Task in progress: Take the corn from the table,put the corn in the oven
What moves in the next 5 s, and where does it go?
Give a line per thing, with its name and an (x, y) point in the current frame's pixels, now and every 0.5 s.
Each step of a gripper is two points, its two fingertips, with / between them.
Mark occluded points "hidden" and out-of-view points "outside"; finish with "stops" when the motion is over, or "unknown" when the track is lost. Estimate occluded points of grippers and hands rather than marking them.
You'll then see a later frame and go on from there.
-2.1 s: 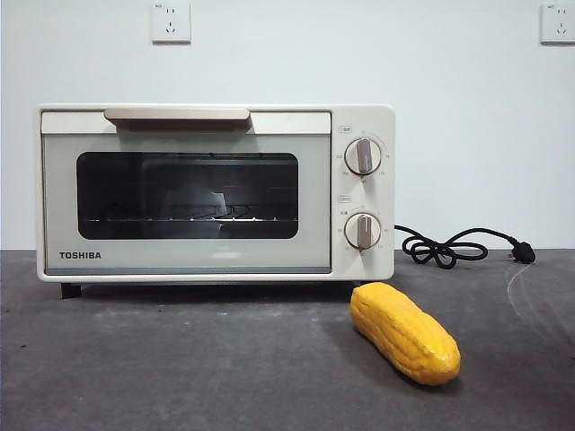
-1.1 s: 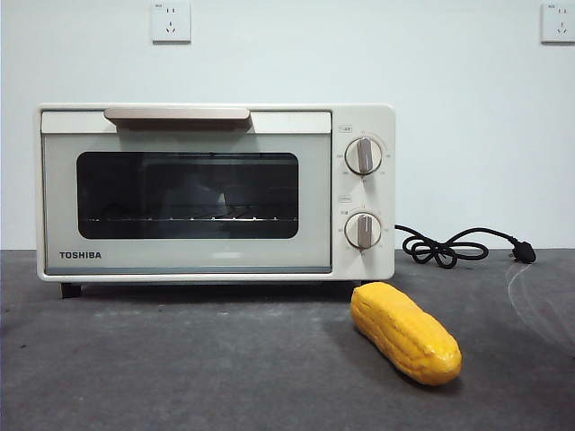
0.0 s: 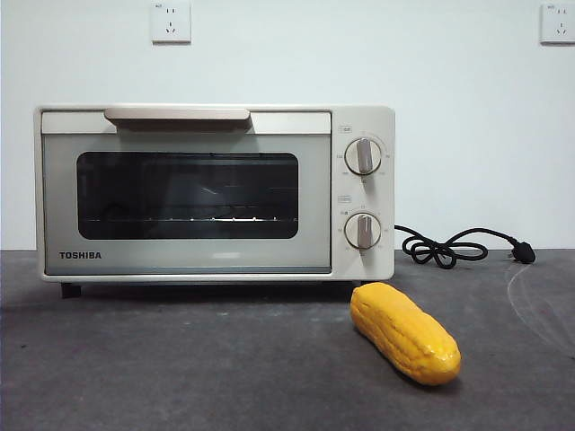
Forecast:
yellow corn cob: (405, 333) (405, 333) (405, 333) (405, 333) (405, 333) (406, 333) (407, 334) (412, 296) (375, 89) (394, 5) (413, 2)
right gripper: outside outside (362, 58)/(442, 109) (347, 202)/(433, 222) (345, 276)/(433, 286) (357, 310)/(430, 311) (381, 325)/(427, 317) (391, 289)/(431, 281) (358, 72)/(406, 76) outside outside

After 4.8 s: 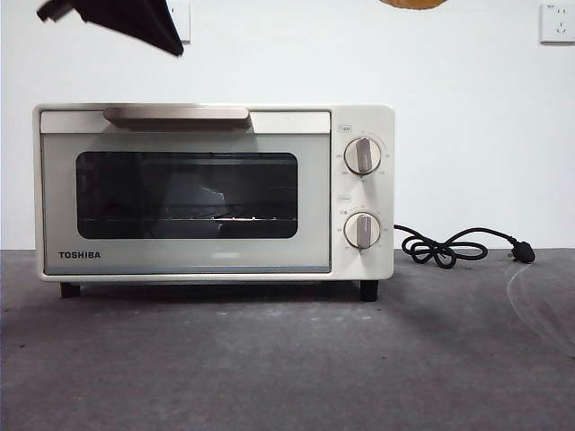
yellow corn cob: (412, 2) (413, 2) (413, 2) (415, 3) (417, 4) hidden (111, 22) (92, 83) (116, 130) (150, 170) (175, 194)
oven door with glass window: (187, 192) (187, 192) (185, 191) (178, 195) (169, 228) (170, 275) (171, 294) stops
left gripper: (177, 57)/(182, 51) (170, 110)/(177, 107) (159, 113)/(167, 110) (138, 132)/(145, 128) (119, 189)/(128, 186) outside outside outside outside outside outside
right gripper: outside outside outside outside outside outside outside (86, 117)/(104, 83) (109, 148)/(127, 113) (144, 187)/(158, 152) (170, 211)/(181, 176)

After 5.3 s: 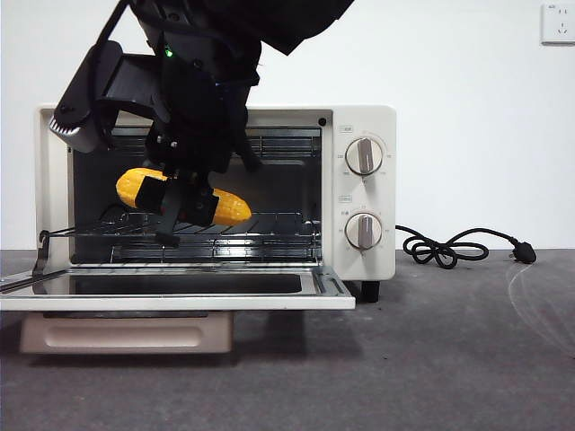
yellow corn cob: (183, 197) (199, 185) (190, 207) stops
right gripper: (177, 215)/(188, 179) (189, 202)/(203, 167) (181, 223)/(214, 152) (168, 219)/(208, 145) (153, 176)/(201, 102) (169, 97)/(221, 45) outside outside outside outside outside

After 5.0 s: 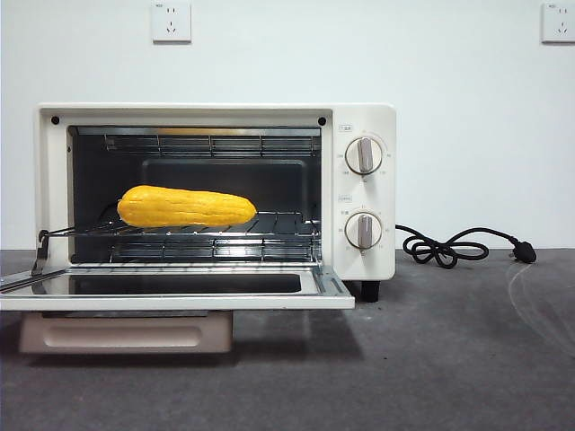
yellow corn cob: (187, 207) (188, 205) (196, 193) (201, 195) (205, 200) stops
oven door with glass window: (171, 294) (172, 287) (176, 223) (182, 200) (188, 192) stops
left gripper: outside outside (16, 205)/(20, 192) (23, 132)/(27, 123) (31, 56)/(35, 49) outside outside outside outside outside outside

